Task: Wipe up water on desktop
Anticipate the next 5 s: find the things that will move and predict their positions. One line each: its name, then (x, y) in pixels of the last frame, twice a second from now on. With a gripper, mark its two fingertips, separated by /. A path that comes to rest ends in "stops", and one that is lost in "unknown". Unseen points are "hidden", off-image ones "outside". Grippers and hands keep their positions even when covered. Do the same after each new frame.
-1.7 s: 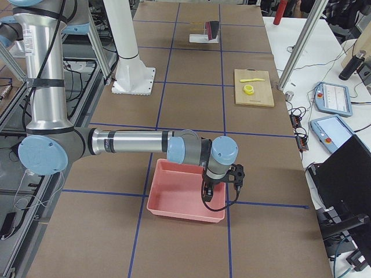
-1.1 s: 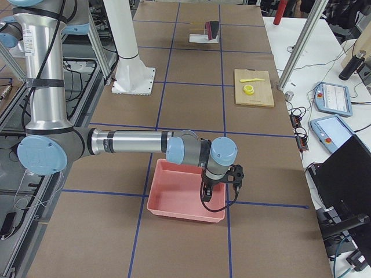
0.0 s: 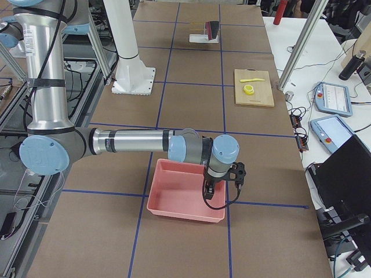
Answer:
robot's left gripper: outside/(207, 0) outside/(207, 0) outside/(207, 1) outside/(207, 0) outside/(213, 1) (212, 10)/(215, 13) (211, 16)/(214, 20) (211, 20)/(213, 23) (212, 23)/(213, 24) (212, 23)/(212, 23) (213, 20)/(213, 20)
robot's right gripper: (209, 174)/(207, 194) (210, 173)/(207, 193) (209, 173)/(207, 193) (209, 172)/(207, 192) (211, 169)/(209, 189) (211, 168)/(210, 188) (212, 166)/(211, 186) (212, 165)/(211, 185) (211, 165)/(210, 185) (211, 165)/(210, 185) (212, 162)/(212, 182)

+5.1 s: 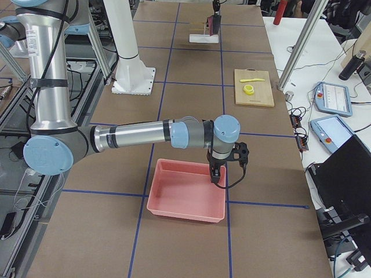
gray and pink cloth: (214, 25) (219, 23) (223, 21) (222, 32) (220, 42) (215, 54) (212, 64) (212, 67) (211, 69) (208, 68) (207, 68)
robot's left gripper: (214, 18)/(214, 18) (219, 10)/(219, 11) (224, 12)/(224, 12) (221, 25)/(221, 25) (219, 36)/(220, 36) (213, 48)/(214, 48) (212, 58)/(212, 58) (212, 61)/(212, 61) (211, 61)/(211, 61) (208, 60)/(208, 61) (207, 59)/(207, 59)
robot's right gripper: (213, 160)/(213, 179) (215, 139)/(219, 157) (217, 124)/(225, 141) (215, 100)/(226, 113) (210, 70)/(221, 81) (201, 62)/(212, 71) (198, 60)/(209, 70) (198, 61)/(208, 70) (200, 63)/(205, 68) stops

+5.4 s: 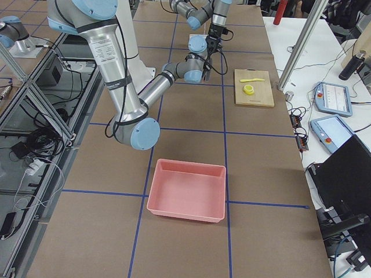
gray and pink cloth: (206, 68) (207, 73) (207, 78) (208, 94) (209, 113) (210, 132) (206, 134) (197, 127) (184, 116) (183, 110) (188, 114)
robot's left gripper: (207, 59)/(207, 59) (205, 58)/(209, 59) (204, 51)/(215, 54) (215, 34)/(226, 35) (221, 21)/(230, 21) (221, 19)/(228, 19) (220, 16)/(223, 19) stops
robot's right gripper: (202, 66)/(203, 68) (202, 66)/(203, 66) (204, 67)/(204, 67) (210, 80)/(211, 80) (210, 110)/(210, 110) (207, 132)/(207, 133) (198, 132)/(198, 132) (187, 120)/(187, 120) (170, 103)/(170, 103) (170, 98)/(170, 98) (190, 111)/(191, 111)

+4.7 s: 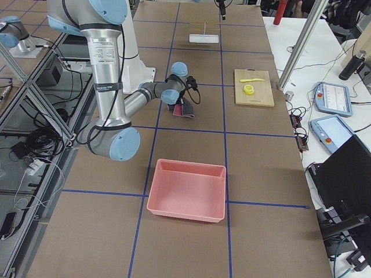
gray and pink cloth: (182, 108) (192, 118) (201, 128) (200, 130) (189, 125) (177, 120) (185, 120) (200, 121) (221, 123) (229, 132) (215, 150)
robot's left gripper: (221, 16)/(223, 20) (220, 13)/(222, 17) (214, 4)/(214, 9) outside/(208, 3) stops
robot's right gripper: (178, 103)/(178, 103) (197, 118)/(197, 118) (206, 128)/(206, 128) (198, 125)/(198, 125) (172, 116)/(173, 116) (165, 107)/(165, 107) (183, 111)/(183, 111) (206, 116)/(206, 116) (222, 116)/(222, 116) (241, 106)/(241, 106) (237, 118)/(237, 119)

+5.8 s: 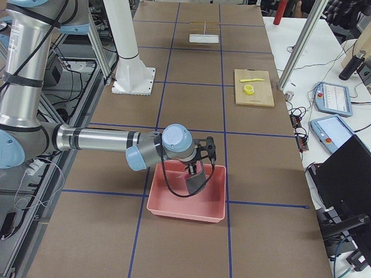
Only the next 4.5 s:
gray and pink cloth: (194, 180) (192, 188) stops
robot's left gripper: outside/(210, 4) outside/(210, 4) outside/(209, 4) outside/(209, 2) outside stops
robot's right gripper: (195, 163)/(195, 163) (193, 167)/(194, 173) (196, 166)/(198, 185) (207, 165)/(211, 184) (207, 168)/(210, 187) (204, 167)/(205, 187) (200, 172)/(201, 192) (199, 176)/(200, 197) stops

